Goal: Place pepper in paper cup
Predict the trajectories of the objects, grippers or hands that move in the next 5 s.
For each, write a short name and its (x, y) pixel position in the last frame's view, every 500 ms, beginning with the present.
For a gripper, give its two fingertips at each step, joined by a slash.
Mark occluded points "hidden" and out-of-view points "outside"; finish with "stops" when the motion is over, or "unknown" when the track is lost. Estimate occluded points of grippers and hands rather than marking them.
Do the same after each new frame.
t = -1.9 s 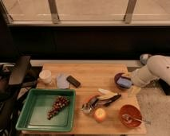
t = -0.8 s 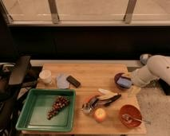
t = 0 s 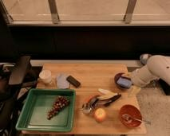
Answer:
robot's right gripper: (128, 96)/(123, 77) (127, 96)/(121, 77) (113, 95)/(106, 77) (111, 95)/(102, 78) (107, 95)/(98, 78) (94, 96)/(84, 81) (87, 98)/(76, 84) (88, 98)/(77, 85) (89, 99)/(79, 86) (91, 100)/(82, 87) (92, 100)/(84, 89)

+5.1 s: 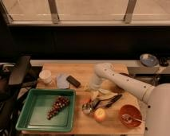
red pepper: (89, 100) (85, 97) (83, 89) (79, 84) (76, 78) (70, 74) (60, 73) (52, 71) (45, 70) (43, 71) (43, 72)
robot's right gripper: (91, 100)/(85, 90) (89, 96)/(87, 94) (87, 88)/(86, 87) (81, 74)/(81, 73) (79, 73)/(78, 72) (78, 74)/(78, 73) (65, 72)/(65, 71) (52, 67)/(51, 66) (48, 67)/(47, 66) (48, 68)/(48, 68) (48, 70)/(48, 69)

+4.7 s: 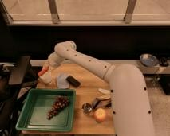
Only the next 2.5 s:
red pepper: (44, 71) (43, 72) (41, 73) (41, 73) (44, 74) (46, 73)
robot's right gripper: (48, 70)/(47, 69) (48, 69)/(47, 68) (48, 73)/(43, 66) (48, 77)/(41, 65) (50, 77)/(42, 65) (54, 73)/(47, 61)

